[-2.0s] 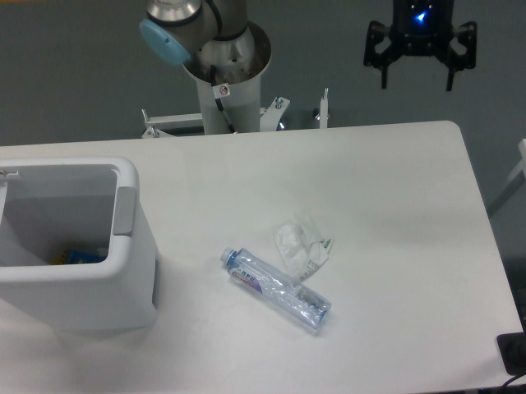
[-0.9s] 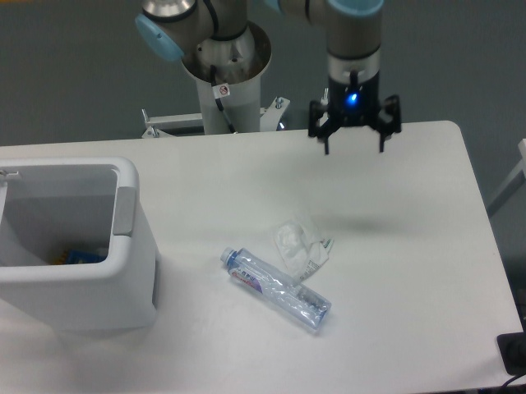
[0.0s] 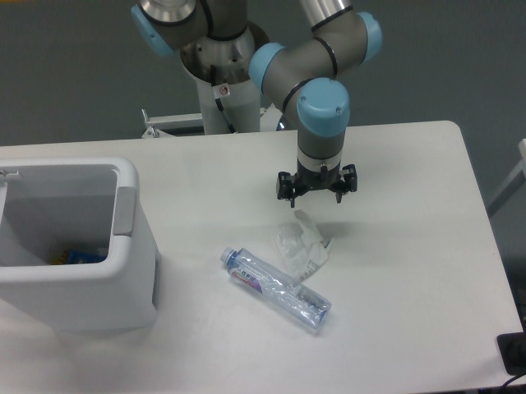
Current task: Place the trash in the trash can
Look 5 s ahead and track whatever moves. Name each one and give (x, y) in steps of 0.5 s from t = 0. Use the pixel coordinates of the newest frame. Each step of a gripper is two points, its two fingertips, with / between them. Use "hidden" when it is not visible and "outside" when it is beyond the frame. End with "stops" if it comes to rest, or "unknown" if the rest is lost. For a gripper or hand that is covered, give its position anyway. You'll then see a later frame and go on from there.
crumpled white plastic wrapper: (303, 246) (303, 246) (303, 246) (305, 245) (324, 236) (307, 224) (220, 221) (87, 227) (48, 238) (84, 253) (84, 253)
gripper: (336, 198)/(294, 202) (330, 207)/(289, 210) (325, 217)/(296, 219) (315, 219)/(315, 219) (336, 207)/(336, 207) (335, 194)/(335, 194) (190, 186)/(190, 186) (65, 189)/(65, 189) (84, 187)/(17, 168) (173, 171)/(95, 161) (319, 213)/(265, 228)

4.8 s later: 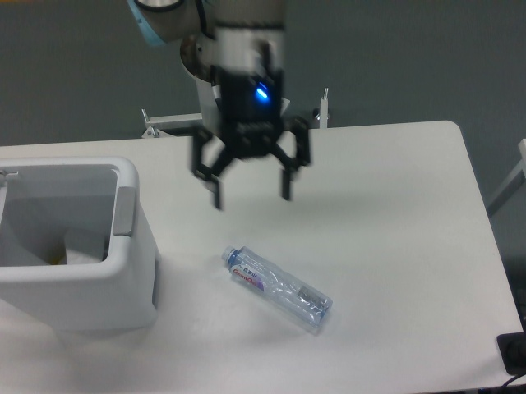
clear plastic water bottle: (279, 288) (279, 288) (279, 288) (279, 288) (279, 288) (281, 283) (285, 278) (295, 279) (302, 284) (276, 281) (165, 259)
gripper: (280, 198)/(217, 205) (356, 236)/(312, 258) (356, 258)/(317, 280) (349, 265)/(315, 293) (334, 285)/(302, 314) (330, 290)/(298, 319) (322, 299)/(302, 316) (324, 299)/(304, 316) (350, 302)/(327, 320) (335, 311)/(298, 323) (204, 275)/(151, 275)

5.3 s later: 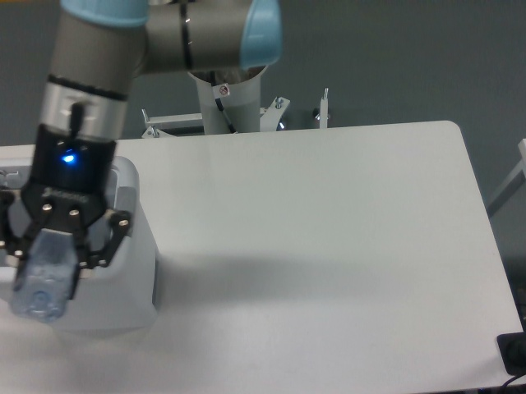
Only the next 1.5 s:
clear plastic water bottle: (48, 259) (87, 227) (91, 224) (94, 223)
gripper: (66, 296)/(17, 287) (52, 280)/outside (281, 260)/(204, 266) unknown

